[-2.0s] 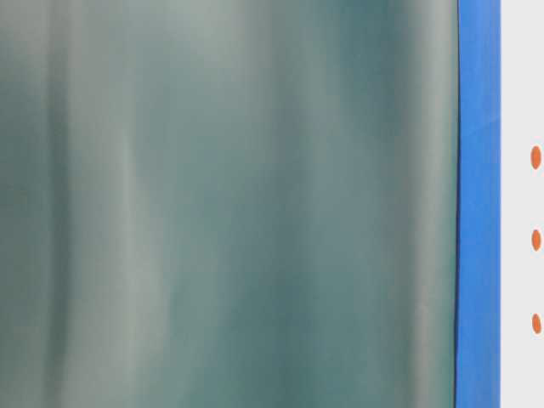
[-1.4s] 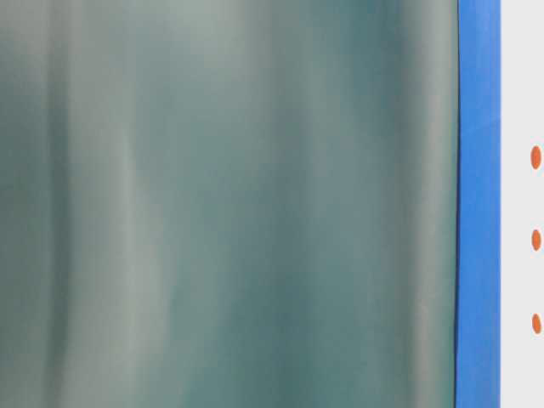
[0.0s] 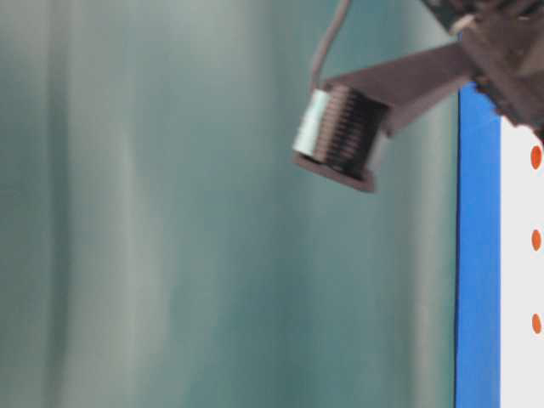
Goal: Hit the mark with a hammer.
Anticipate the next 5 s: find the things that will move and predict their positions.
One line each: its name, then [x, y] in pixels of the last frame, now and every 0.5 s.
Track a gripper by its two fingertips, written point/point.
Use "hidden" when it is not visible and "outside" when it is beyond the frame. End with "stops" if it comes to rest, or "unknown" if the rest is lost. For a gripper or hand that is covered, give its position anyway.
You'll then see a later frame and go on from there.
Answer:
wooden hammer: hidden hidden hidden [430, 285] [399, 260] [336, 259] [272, 259] [265, 261] stops
robot's left gripper: outside outside outside outside outside outside outside outside outside outside [222, 392]/outside
robot's right gripper: outside outside outside [409, 227]/[412, 228] [381, 246]/[382, 243] [353, 243]/[350, 241] [262, 269]/[250, 269] [255, 271]/[243, 270] stops

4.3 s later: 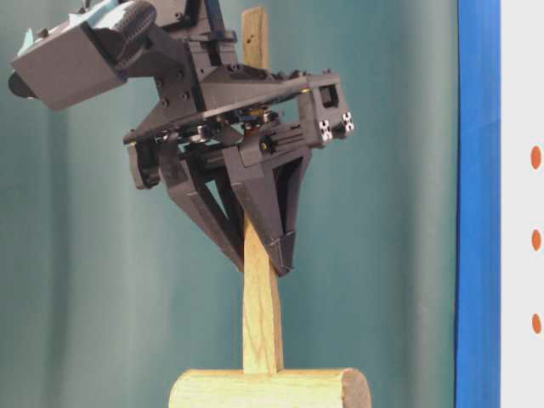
wooden hammer: [263, 263] [265, 263] [267, 262] [272, 262] [292, 268] [306, 266] [320, 264] [320, 263] [319, 259] [313, 236] [295, 196]
robot's left gripper: outside outside [227, 371]/[172, 389] [221, 376]/[190, 385] [227, 381]/[203, 391] [232, 386]/[232, 400] [229, 389]/[229, 406] [227, 389]/[228, 406] [226, 389]/[227, 406] outside outside
robot's right gripper: [255, 272]/[243, 271] [252, 273]/[240, 272] [253, 273]/[240, 272] [259, 271]/[247, 271] [287, 271]/[218, 264] [289, 257]/[264, 245] [344, 279]/[316, 261] [330, 272]/[327, 270] [330, 272]/[328, 270] [317, 228]/[316, 226] [307, 151]/[307, 150]

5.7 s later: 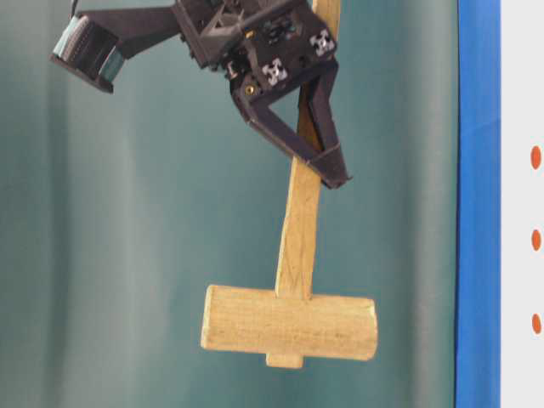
wooden hammer: [298, 209] [356, 213] [435, 196] [346, 154] [423, 147] [449, 152] [365, 96] [415, 70] [434, 91] [390, 127] [346, 163]
robot's right gripper: [315, 188]/[314, 187] [388, 198]/[386, 196] [479, 191]/[476, 188] [351, 115]/[351, 114] [398, 100]/[397, 100] [474, 115]/[471, 114] [354, 35]/[354, 35] [386, 18]/[386, 19] [506, 17]/[503, 17] [371, 29]/[370, 29] [359, 104]/[358, 104]

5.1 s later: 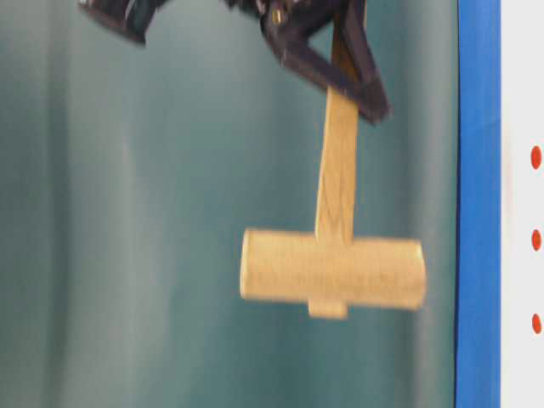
wooden hammer: [338, 170] [340, 204] [343, 237] [343, 239] [343, 240] [343, 240] [342, 243] [340, 249] [336, 250] [333, 251] [331, 230]
robot's left gripper: outside outside outside [264, 315]/[267, 330] [279, 317]/[279, 324] [280, 317]/[280, 324] [285, 318]/[282, 324] [299, 332]/[263, 327] [298, 336]/[253, 330] [292, 336]/[244, 331] [299, 337]/[249, 329]
robot's right gripper: [359, 128]/[358, 127] [359, 206]/[359, 205] [360, 206]/[359, 205] [360, 206]/[359, 205] [359, 206]/[358, 205] [363, 205]/[362, 204] [362, 214]/[349, 203] [346, 224]/[310, 218] [361, 223]/[319, 219] [355, 224]/[348, 224] [356, 224]/[349, 223]

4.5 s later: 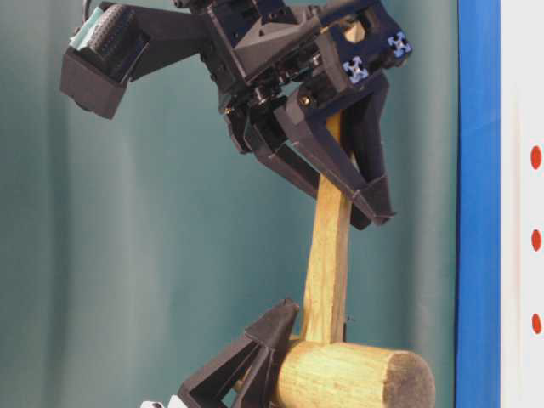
wooden hammer: [333, 251] [331, 229] [329, 208] [330, 165] [337, 155] [375, 160] [470, 205] hidden hidden hidden hidden
robot's left gripper: [292, 336]/[245, 331] [300, 338]/[246, 329] [309, 359]/[216, 348] outside outside outside outside outside outside outside outside
robot's right gripper: [355, 224]/[348, 224] [356, 224]/[349, 223] [357, 180]/[351, 181] [356, 106]/[351, 109] [371, 96]/[368, 98] [392, 82]/[390, 85] [539, 64]/[532, 71] outside outside outside outside

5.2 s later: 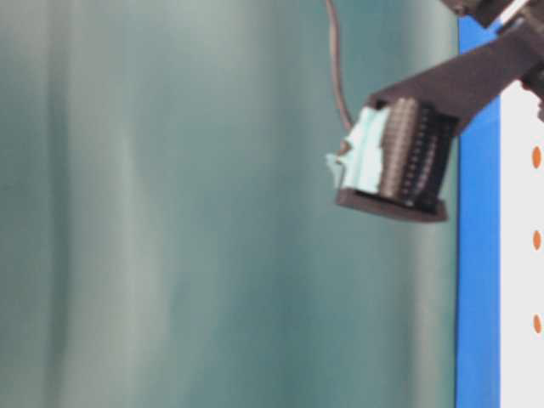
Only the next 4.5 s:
robot's right gripper: outside outside outside/[495, 197] [405, 219]/[392, 201] [236, 125]/[261, 127] outside outside outside outside outside

